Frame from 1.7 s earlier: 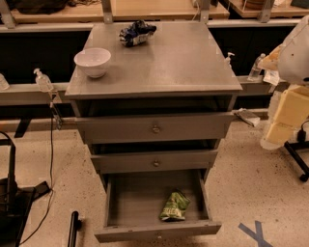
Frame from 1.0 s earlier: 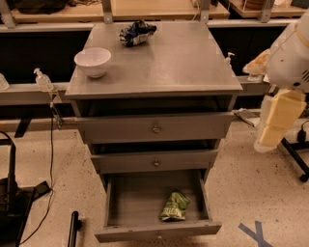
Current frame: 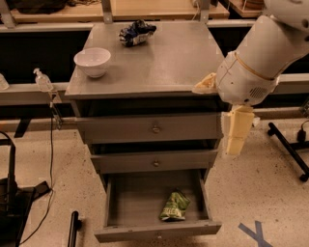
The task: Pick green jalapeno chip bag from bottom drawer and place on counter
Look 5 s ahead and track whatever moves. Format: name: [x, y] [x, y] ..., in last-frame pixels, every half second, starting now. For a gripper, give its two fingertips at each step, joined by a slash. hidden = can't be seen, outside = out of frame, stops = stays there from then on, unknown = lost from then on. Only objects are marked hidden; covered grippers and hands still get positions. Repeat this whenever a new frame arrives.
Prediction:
robot gripper with yellow fingers: [193, 91]/[231, 156] [181, 106]/[226, 162] [167, 124]/[216, 178] [163, 123]/[208, 180] [155, 130]/[203, 184] [147, 146]/[204, 189] [144, 153]/[204, 190] [147, 159]/[204, 193] [148, 174]/[201, 200] [148, 178]/[200, 202] [149, 190]/[199, 206]

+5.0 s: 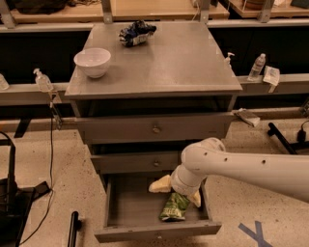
green jalapeno chip bag: [175, 206] [175, 206] [175, 206] [175, 206] [175, 206] [175, 206] [175, 207] [175, 208] [175, 208] [175, 202] [175, 195]
robot gripper with yellow fingers: [149, 190]/[199, 206] [147, 193]/[195, 206] [148, 195]/[194, 207] [152, 196]/[196, 208] [159, 197]/[198, 209] [162, 200]/[199, 214] [162, 203]/[195, 215] [164, 205]/[188, 214] [171, 207]/[180, 212] [174, 202]/[179, 206] [173, 197]/[177, 201]

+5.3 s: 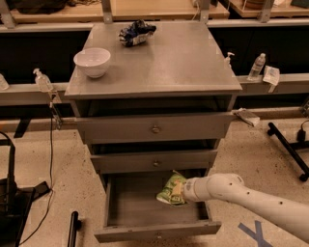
green jalapeno chip bag: [173, 190] [175, 186] [174, 185] [173, 180] [173, 168] [171, 156] [168, 144] [176, 126] [183, 107] [186, 91] [184, 81]
robot gripper with yellow fingers: [172, 194]/[176, 197] [174, 189]/[177, 192] [173, 187]/[176, 190] [172, 183]/[175, 185] [173, 171]/[175, 173] [172, 159]/[175, 162] [169, 147]/[173, 150] [178, 129]/[181, 132] [185, 110]/[188, 113] [189, 92]/[192, 96] [188, 81]/[191, 85]

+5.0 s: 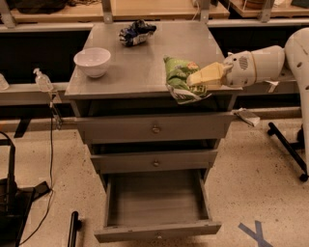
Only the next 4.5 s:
green jalapeno chip bag: [184, 81] [184, 72] [180, 66] [178, 67] [178, 70] [177, 68] [180, 66] [178, 66] stops
robot gripper with yellow fingers: [188, 81]/[191, 85] [187, 71]/[190, 76] [182, 65]/[185, 69] [179, 66]/[183, 70] [180, 68]/[184, 73] [174, 64]/[183, 71] [168, 53]/[188, 70] [173, 49]/[191, 65] [178, 46]/[194, 60] [182, 43]/[196, 56]

